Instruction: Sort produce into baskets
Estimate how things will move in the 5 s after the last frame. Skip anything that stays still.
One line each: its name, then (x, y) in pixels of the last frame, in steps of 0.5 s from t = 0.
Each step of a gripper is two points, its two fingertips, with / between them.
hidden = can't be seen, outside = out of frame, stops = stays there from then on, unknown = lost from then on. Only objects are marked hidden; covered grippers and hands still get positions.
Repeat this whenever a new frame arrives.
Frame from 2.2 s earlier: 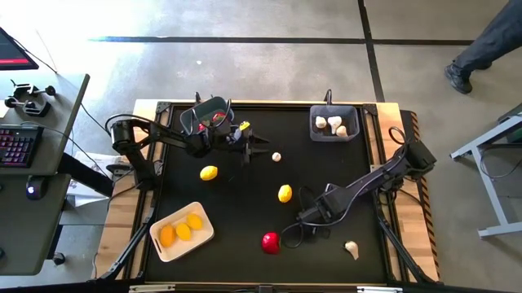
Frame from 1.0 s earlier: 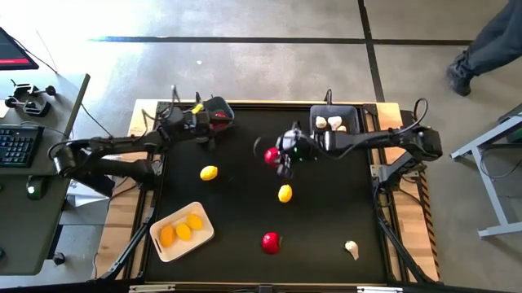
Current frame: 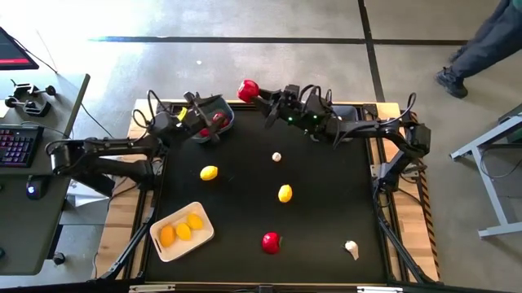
red tomato: (248, 91) (248, 90) (248, 89) (248, 89) (249, 90) (237, 99) (213, 102) (213, 106) (216, 107) stops
left gripper: (221, 95)/(228, 116) (231, 90)/(239, 111) (239, 86)/(249, 105) (241, 86)/(250, 102) (242, 87)/(250, 102) (232, 94)/(239, 108) (212, 95)/(218, 111) (212, 99)/(218, 114) (214, 100)/(221, 115) stops
right gripper: (247, 99)/(254, 87) (247, 98)/(254, 87) (247, 97)/(254, 86) (247, 99)/(255, 87) (247, 102)/(256, 87) (267, 92)/(274, 84) (272, 94)/(274, 91) (272, 96)/(274, 92) (273, 97)/(274, 94) (273, 100)/(275, 97) (274, 103)/(276, 100)

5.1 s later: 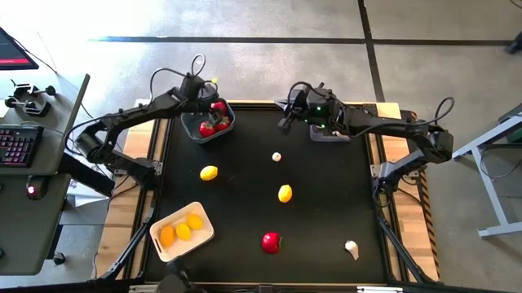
yellow lemon: (285, 194) (285, 194) (285, 194) (285, 194) hidden hidden (282, 190) hidden hidden (276, 178) (273, 175)
left gripper: (213, 102)/(223, 117) (211, 103)/(221, 118) (212, 103)/(220, 119) (223, 116)/(225, 126) (231, 127)/(230, 132) (234, 131)/(233, 134) (233, 133)/(232, 135) (235, 136)/(234, 138) (235, 136)/(234, 138) (235, 137)/(234, 139) (235, 142)/(234, 145)
right gripper: (274, 103)/(276, 100) (272, 107)/(274, 103) (273, 118)/(275, 114) (280, 160)/(280, 150) (284, 191)/(282, 176) (285, 200)/(281, 183) (284, 198)/(281, 182) (281, 186)/(279, 172) stops

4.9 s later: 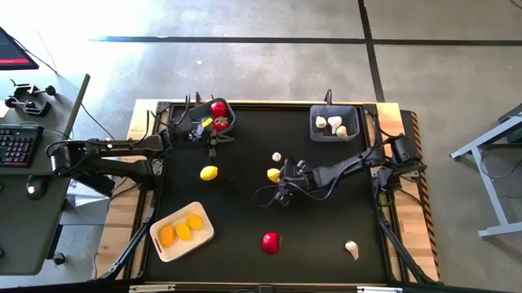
yellow lemon: (275, 176) (270, 173) (269, 173) (269, 168) (268, 160) (268, 159) (268, 155) (256, 165) (230, 190) (203, 221) (198, 233)
small garlic bulb: (277, 157) (277, 157) (277, 157) (277, 157) (277, 156) hidden hidden (284, 146) stops
left gripper: (235, 139)/(234, 142) (235, 147)/(235, 152) (234, 145)/(235, 152) (234, 142)/(235, 151) (235, 142)/(236, 151) (235, 142)/(236, 151) (234, 142)/(235, 151) (232, 138)/(233, 146) (228, 134)/(230, 142) stops
right gripper: (283, 185)/(280, 169) (278, 182)/(276, 167) (276, 181)/(275, 166) (275, 177)/(275, 164) (275, 171)/(274, 160) (272, 168)/(272, 152) (268, 164)/(270, 147) (258, 173)/(257, 157) (234, 198)/(230, 182) (208, 228)/(203, 214) (204, 240)/(198, 224)

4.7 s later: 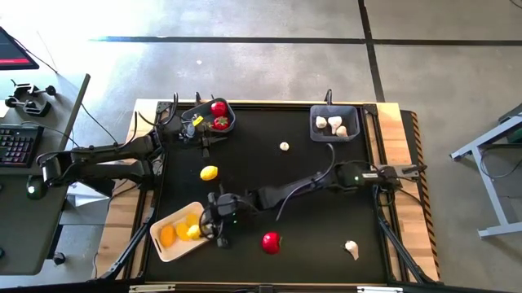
small garlic bulb: (284, 146) (284, 146) (284, 146) (284, 146) (284, 146) (284, 145) (287, 141) (298, 130) hidden (324, 134) (324, 135)
left gripper: (226, 132)/(228, 138) (226, 132)/(228, 138) (226, 133)/(228, 139) (226, 133)/(228, 140) (230, 140)/(231, 146) stops
right gripper: (201, 238)/(197, 225) (206, 242)/(198, 224) (212, 216)/(206, 199) (244, 177)/(242, 164) (281, 154)/(281, 140) (282, 151)/(283, 140) (286, 146)/(287, 136) (302, 135)/(303, 126) (322, 136)/(323, 127) (318, 143)/(319, 131) (296, 178)/(294, 165)

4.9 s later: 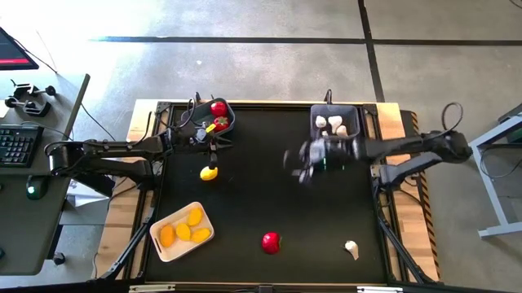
red tomato: (272, 243) (272, 243) (272, 243) (269, 239) (262, 228) (246, 188) (223, 143) (207, 121) stops
left gripper: (232, 142)/(232, 146) (233, 143)/(234, 147) (232, 146)/(233, 152) (234, 146)/(234, 153) (234, 146)/(235, 154) (228, 137)/(230, 144) (209, 121)/(212, 128) (193, 113)/(196, 119) (191, 114)/(194, 120) (190, 115)/(192, 121) (191, 119)/(193, 125)
right gripper: (299, 162)/(299, 149) (281, 243)/(277, 227) (277, 252)/(268, 233) (274, 248)/(267, 229) (267, 237)/(261, 219) (249, 197)/(246, 178) (223, 152)/(225, 133) (207, 130)/(210, 112) stops

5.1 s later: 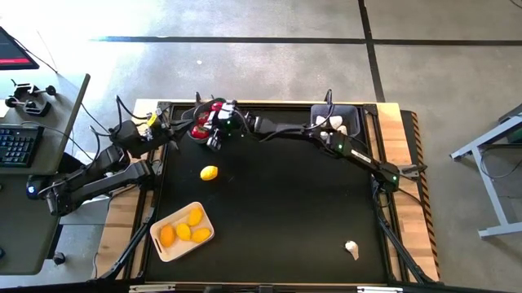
yellow lemon: (209, 173) (209, 173) (209, 173) (209, 173) (209, 173) (209, 176) (209, 181) (198, 203) (183, 231) (179, 241) (180, 244)
left gripper: (192, 120)/(193, 125) (196, 129)/(197, 133) (212, 142)/(210, 150) (215, 156)/(206, 161) (216, 168)/(202, 170) (217, 175)/(201, 174) (217, 182)/(201, 179) (206, 206)/(190, 200) (191, 234)/(176, 228) (187, 244)/(172, 237) (189, 246)/(171, 239)
right gripper: (205, 129)/(208, 111) (219, 142)/(221, 133) (256, 141)/(257, 138) (267, 142)/(268, 139) (273, 143)/(274, 140) stops

